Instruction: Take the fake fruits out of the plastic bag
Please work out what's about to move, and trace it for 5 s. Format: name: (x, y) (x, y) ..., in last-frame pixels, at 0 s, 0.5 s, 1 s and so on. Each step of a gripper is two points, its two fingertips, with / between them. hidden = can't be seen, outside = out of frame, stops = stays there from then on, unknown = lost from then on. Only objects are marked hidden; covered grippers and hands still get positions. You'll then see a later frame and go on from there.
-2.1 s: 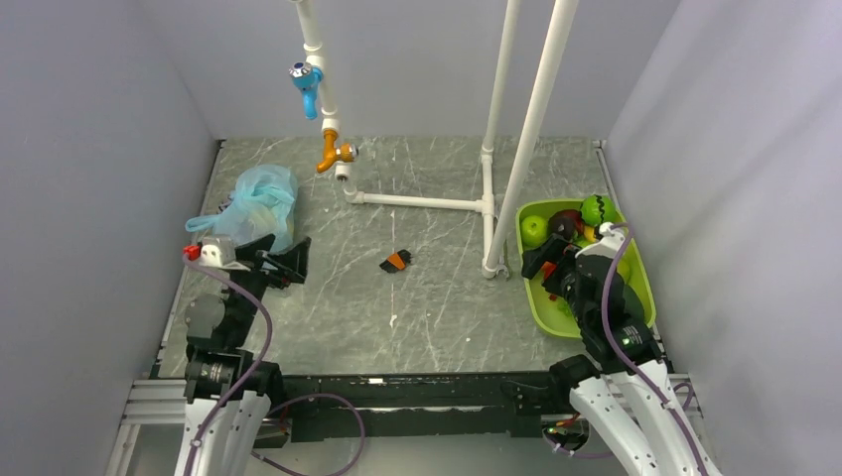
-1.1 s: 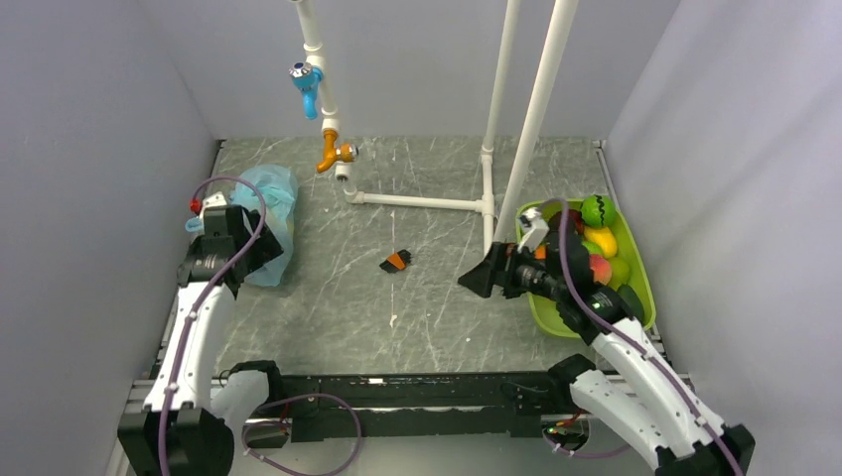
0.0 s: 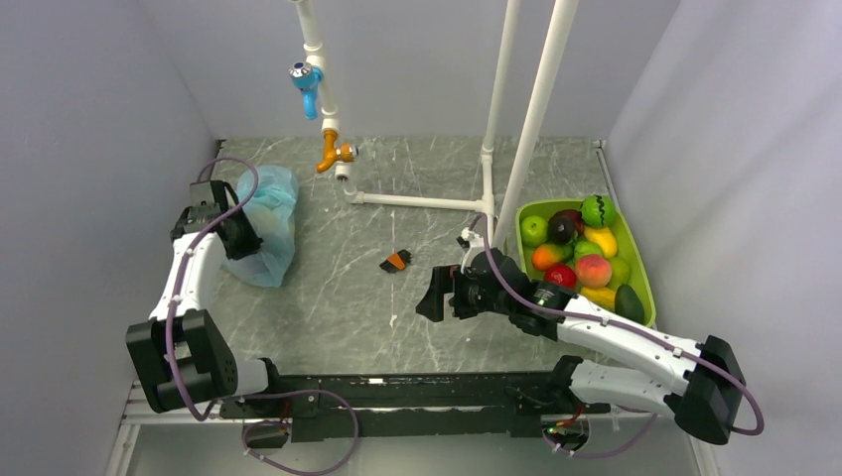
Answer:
light blue plastic bag: (261, 226) (281, 242) (319, 277) (341, 298) (353, 308) (352, 308) (351, 308) (350, 307) (346, 306) (340, 298) (340, 298)
robot's left gripper: (256, 249)/(259, 248) (300, 271)/(300, 271) (344, 326)/(344, 326) (392, 347)/(401, 347) (361, 299)/(399, 305) (306, 275)/(337, 273) (334, 273)/(345, 275) (341, 274)/(341, 274) (330, 270)/(330, 270) (315, 261)/(315, 261) (318, 263)/(318, 263)
robot's right gripper: (418, 308)/(449, 302) (423, 301)/(455, 296) (419, 307)/(450, 301) (416, 307)/(447, 300) (418, 307)/(448, 300) (380, 327)/(412, 313) (368, 317)/(403, 298) (354, 299)/(372, 287) (355, 307)/(357, 305) (396, 317)/(402, 313) (333, 299)/(357, 276)

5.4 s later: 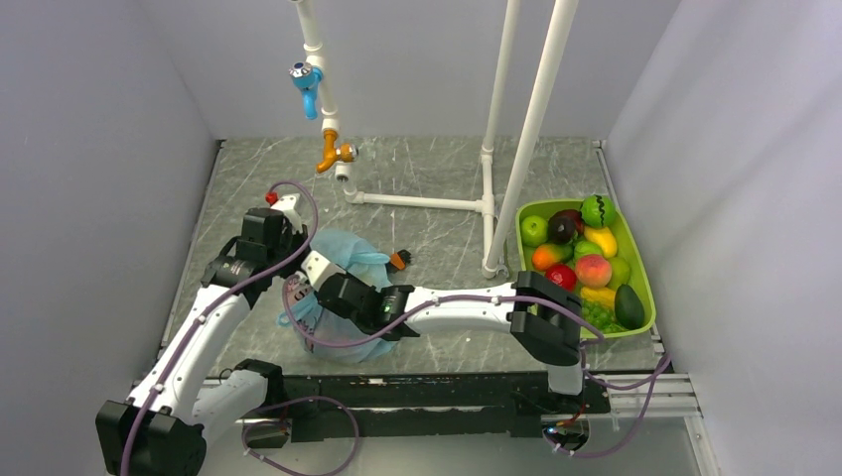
light blue plastic bag: (341, 298) (358, 300) (377, 302) (396, 308) (401, 310) (401, 310) (403, 297) (400, 291) stops
robot's left gripper: (317, 262)/(317, 262) (307, 262)/(307, 262) (321, 262)/(336, 264) (367, 264)/(386, 291) (388, 260)/(398, 284) (394, 273)/(395, 276) (365, 242)/(365, 242) (357, 238)/(357, 238) stops
robot's right gripper: (343, 291)/(349, 283) (353, 278)/(353, 277) (394, 299)/(395, 298) (417, 295)/(418, 294) (417, 301)/(417, 301) (417, 296)/(418, 295) (435, 282)/(435, 282) (434, 301)/(445, 294) (402, 291)/(421, 263) (392, 266)/(402, 255) (385, 281)/(403, 260)

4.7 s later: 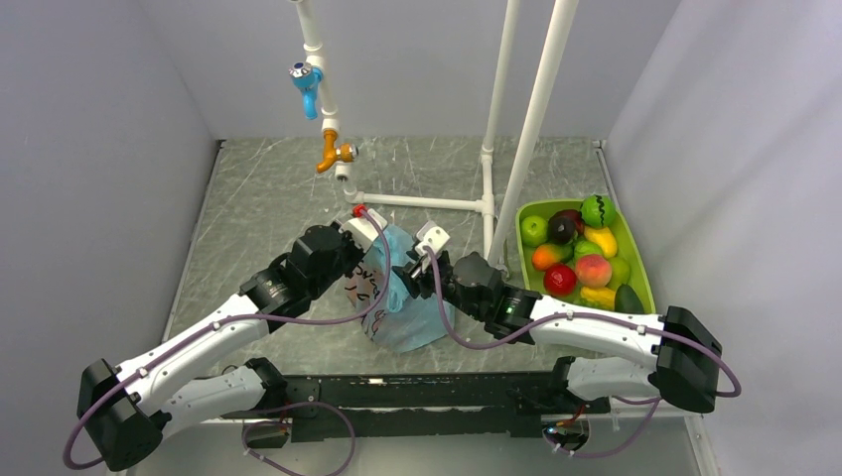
light blue plastic bag: (399, 291) (397, 290) (392, 290) (384, 292) (379, 295) (379, 297) (377, 296) stops
robot's left gripper: (358, 238)/(358, 238) (358, 238)/(358, 238) (338, 232)/(338, 232) (304, 265)/(318, 267) (334, 217)/(371, 243) (361, 237)/(386, 264) (341, 229)/(343, 230) (319, 233)/(319, 233) (322, 239)/(322, 239) stops
robot's right gripper: (392, 268)/(405, 254) (386, 284)/(402, 265) (408, 268)/(409, 268) (424, 290)/(424, 290) (412, 293)/(412, 293) (415, 297)/(415, 297) (416, 292)/(417, 292) (415, 275)/(415, 275) (417, 327)/(422, 320) (391, 295)/(412, 259) (378, 267)/(414, 247)

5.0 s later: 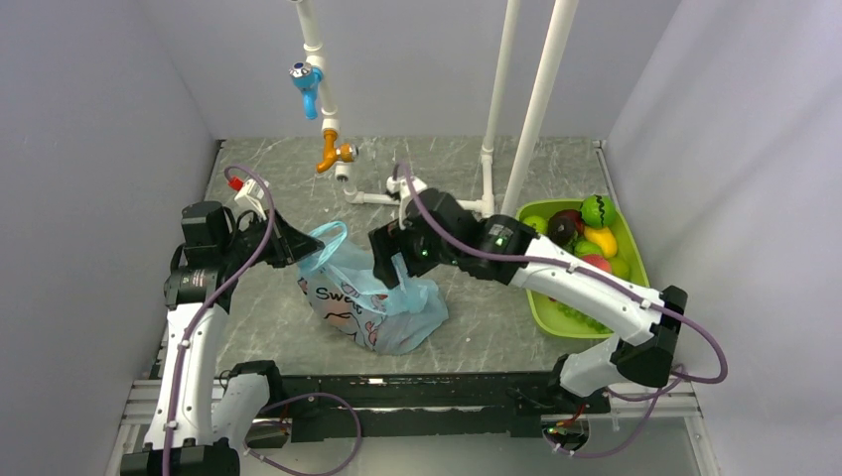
light blue plastic bag: (371, 293) (371, 292) (368, 295) (370, 297) (373, 298) (372, 297) (373, 297) (373, 295) (375, 270) (371, 262) (369, 265)
fake orange: hidden (387, 300) hidden hidden hidden hidden hidden hidden hidden (347, 267) (346, 266)
yellow fake mango: hidden (395, 293) hidden hidden hidden hidden hidden hidden (403, 259) hidden hidden
green fake fruit: hidden (360, 283) hidden hidden hidden hidden hidden hidden hidden (347, 250) hidden
robot's left gripper: (322, 243)/(322, 243) (319, 241)/(319, 241) (311, 239)/(331, 241) (298, 248)/(339, 266) (331, 248)/(366, 279) (323, 254)/(350, 297) (321, 243)/(349, 282) (314, 228)/(315, 228) (281, 162)/(281, 162) (291, 185)/(291, 185) (294, 194)/(294, 194)
robot's right gripper: (375, 274)/(411, 253) (403, 291)/(408, 288) (394, 308)/(394, 308) (385, 303)/(386, 302) (392, 299)/(392, 298) (397, 301)/(397, 301) (398, 301)/(398, 301) (409, 300)/(410, 299) (433, 234)/(434, 234) (416, 283)/(420, 279) (377, 267)/(411, 233)

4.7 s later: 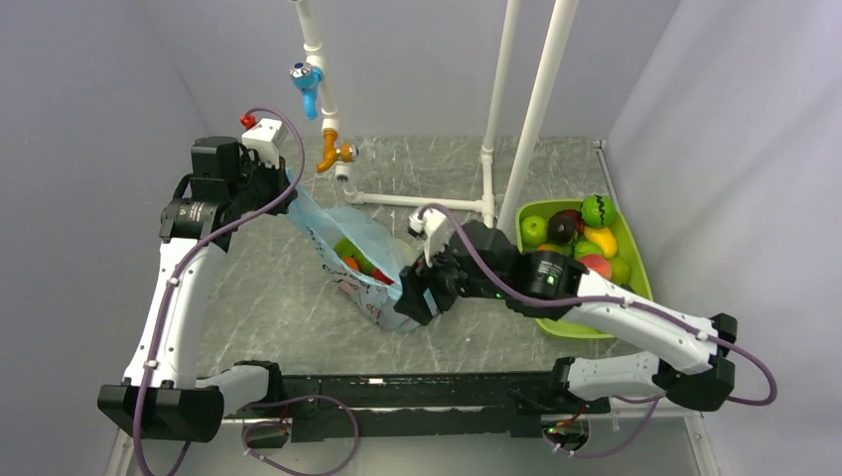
light blue plastic bag: (366, 264) (372, 266) (376, 267) (376, 266) (376, 265) (372, 261) (352, 258) (335, 258) (343, 263) (340, 271) (338, 287)
fake orange: (347, 267) (345, 265) (344, 265) (345, 267) (347, 269) (347, 263) (335, 251) (329, 240) (334, 249) (334, 251) (331, 259)
yellow fake mango: hidden hidden hidden (396, 264) (396, 264) (395, 260) (374, 255) (356, 254) (361, 260) (358, 260) (355, 268)
green fake fruit: (347, 250) hidden hidden (347, 247) (349, 247) (346, 244) (323, 237) (303, 230) (309, 237) (310, 243) (304, 263)
red fake berry cluster: (380, 277) (379, 279) (380, 280) (384, 277) (385, 276) hidden hidden (323, 267) (332, 274) (328, 277) (322, 281)
robot's left gripper: (295, 192)/(295, 192) (293, 193)/(293, 193) (294, 198)/(294, 198) (267, 225)/(308, 224) (312, 276)/(339, 262) (322, 262)/(322, 262) (267, 214)/(267, 214) (296, 237)/(296, 237) (305, 239)/(305, 239) (310, 251)/(310, 251) (301, 285)/(301, 285)
robot's right gripper: (396, 306)/(417, 281) (353, 233)/(388, 197) (354, 259)/(372, 237) (370, 235)/(370, 235) (367, 232)/(368, 231) (377, 222)/(377, 222) (384, 190)/(385, 190) (394, 252)/(423, 235) (358, 252)/(386, 230) (364, 338)/(369, 333) (350, 334)/(362, 322)

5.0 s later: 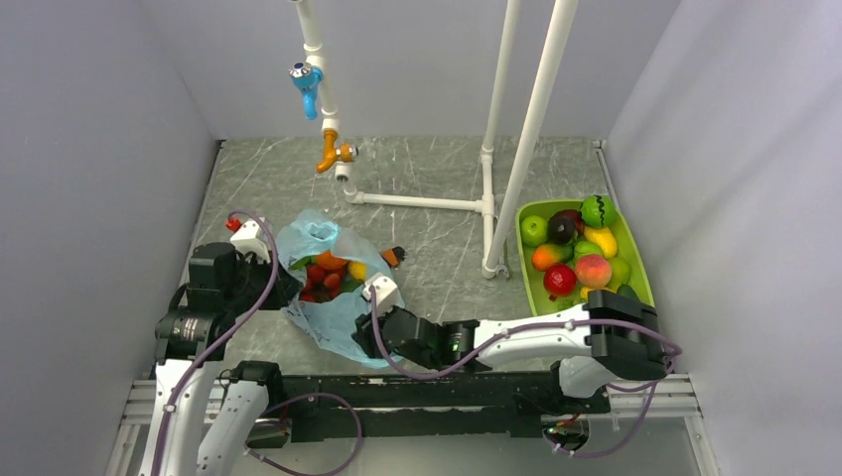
fake orange: (331, 259) (326, 265) (328, 262) hidden (335, 252) (372, 259) hidden hidden (547, 302) hidden hidden
green fake fruit: (304, 263) hidden hidden hidden (313, 260) (321, 254) stops
robot's right gripper: (352, 336)/(363, 325) (314, 295)/(345, 279) (311, 267)/(349, 258) (310, 255)/(347, 246) (318, 254)/(344, 245) (359, 274)/(385, 259) (479, 262)/(509, 265) (538, 277)/(564, 297) (547, 289)/(571, 313) (535, 273)/(568, 299) (473, 285)/(499, 288)

